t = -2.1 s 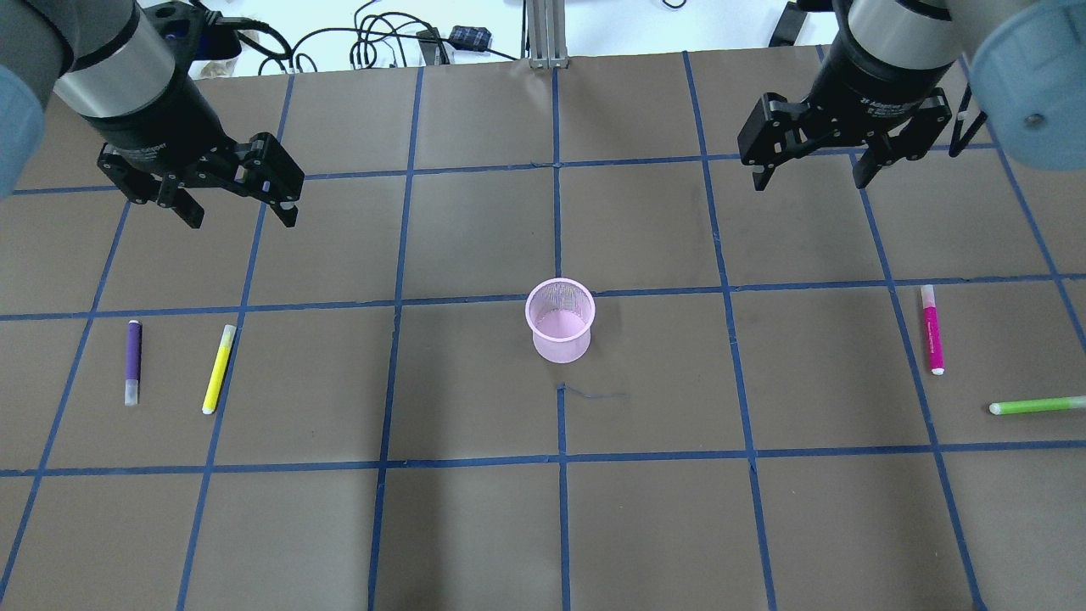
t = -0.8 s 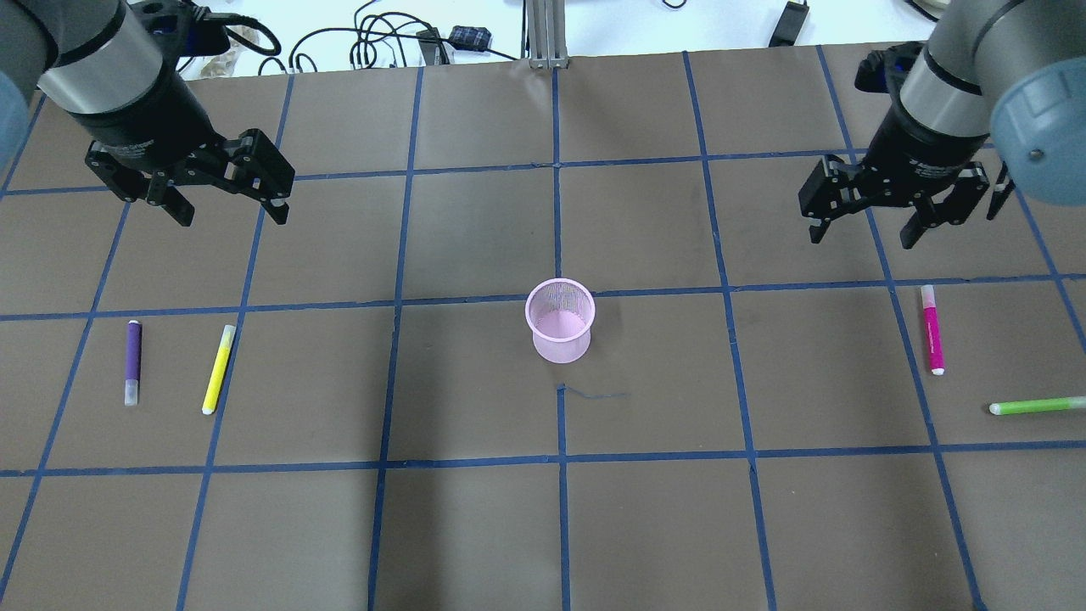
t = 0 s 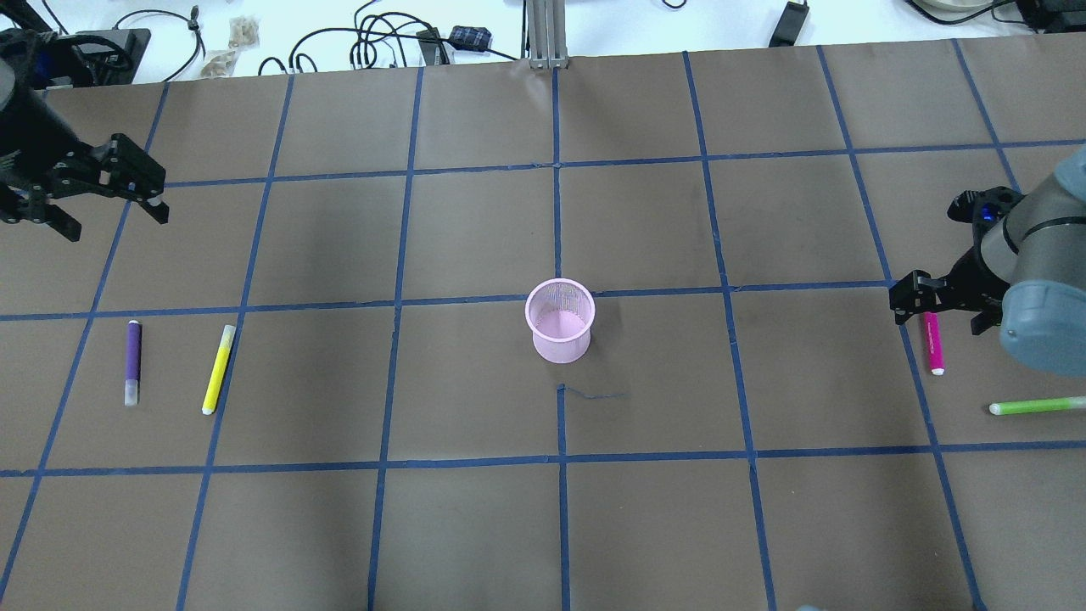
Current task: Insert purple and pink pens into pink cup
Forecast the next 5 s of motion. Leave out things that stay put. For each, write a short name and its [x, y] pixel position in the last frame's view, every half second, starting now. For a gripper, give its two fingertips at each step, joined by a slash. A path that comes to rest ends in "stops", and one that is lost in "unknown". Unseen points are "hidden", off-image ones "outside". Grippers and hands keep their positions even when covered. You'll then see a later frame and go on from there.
pink pen: [933, 329] [933, 329] [933, 329] [933, 329] [880, 300] [825, 271] [770, 241] [620, 239] [547, 250] [516, 282] [520, 313]
purple pen: [132, 363] [132, 363] [132, 363] [132, 363] [132, 363] [132, 363] [132, 363] [132, 363] [131, 366] [103, 347] [68, 294]
robot's left gripper: [87, 235]/[168, 219] [29, 274]/[104, 249] [43, 312]/[110, 285] [85, 328]/[145, 306] [101, 329]/[155, 311] [112, 333]/[158, 319] [129, 335]/[149, 328] [130, 337]/[151, 330] [133, 341]/[143, 337] [102, 323]/[113, 320] [58, 261]/[71, 258]
robot's right gripper: [902, 316]/[973, 326] [911, 341]/[979, 352] [918, 347]/[971, 357] [924, 353]/[960, 360] [943, 357]/[956, 360] [935, 320]/[950, 323] [761, 261]/[774, 268] [587, 249]/[596, 261] [516, 252]/[523, 264] [494, 286]/[500, 298] [496, 317]/[502, 330]

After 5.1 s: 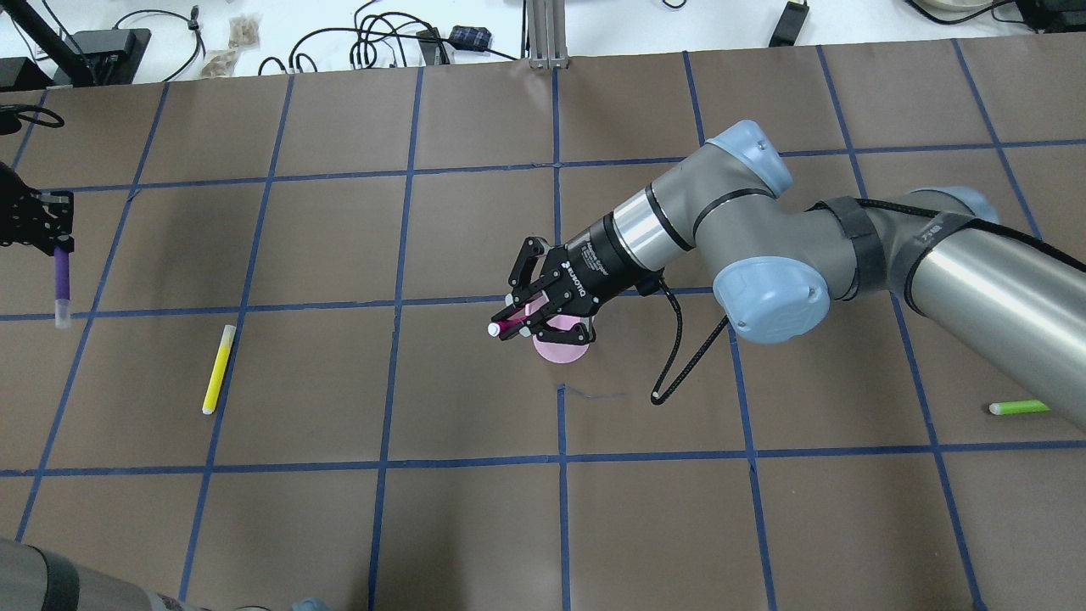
pink pen: [521, 319] [527, 318] [555, 321] [557, 322] [557, 322] [557, 322] [557, 322] [557, 322] [557, 322] [557, 322] hidden
purple pen: [61, 283] [77, 259] [121, 232] [218, 199] [327, 187] [397, 189] [451, 197] [498, 214] [526, 229] hidden hidden
robot's left gripper: [57, 252]/[71, 249] [71, 224]/[85, 222] [110, 196]/[123, 193] [204, 160]/[217, 156] [305, 148]/[318, 142] [372, 152]/[384, 146] [428, 154]/[440, 147] [470, 172]/[481, 165] [499, 204]/[509, 197] [515, 230]/[525, 224] [528, 250]/[539, 243]
robot's right gripper: [497, 321]/[503, 334] [504, 324]/[510, 336] [518, 300]/[538, 337] [557, 230]/[600, 287] [663, 174]/[734, 209] [789, 143]/[878, 151] [778, 131]/[869, 125] [756, 133]/[843, 125] stops

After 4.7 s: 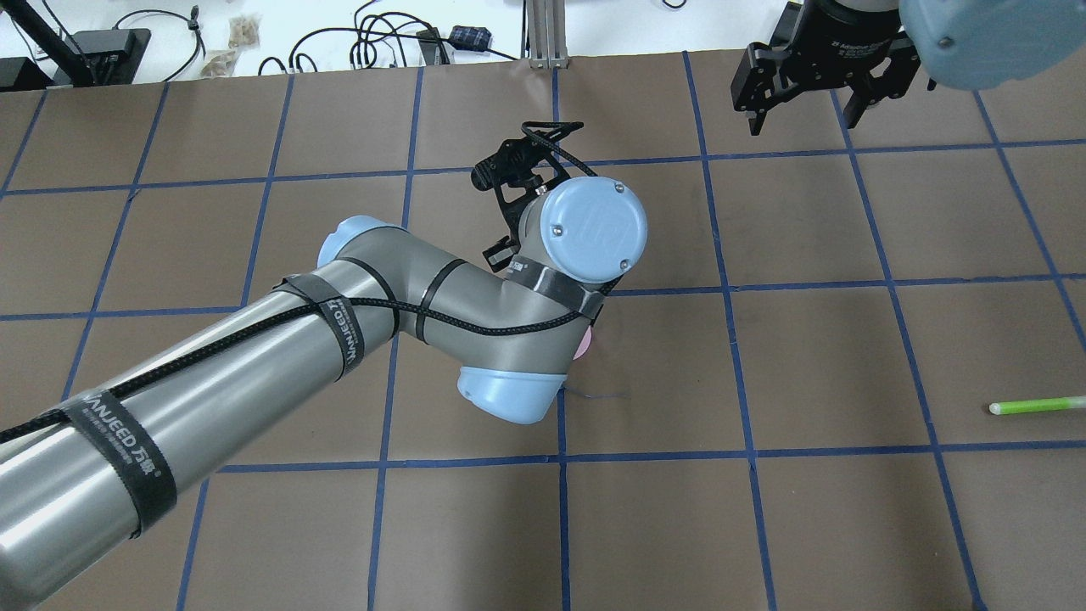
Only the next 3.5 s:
robot's left gripper: [520, 237]/[531, 230] [534, 256]/[545, 250] [539, 261]/[558, 250] [516, 250]/[578, 222] [436, 205]/[507, 196] [337, 188]/[414, 176] [277, 186]/[356, 181] [237, 210]/[317, 213]
robot's right gripper: [757, 128]/[845, 122] [755, 131]/[841, 126] [747, 130]/[833, 127] [747, 130]/[832, 127] [738, 130]/[823, 129] [725, 130]/[809, 133] [727, 137]/[811, 139] [725, 137]/[810, 141]

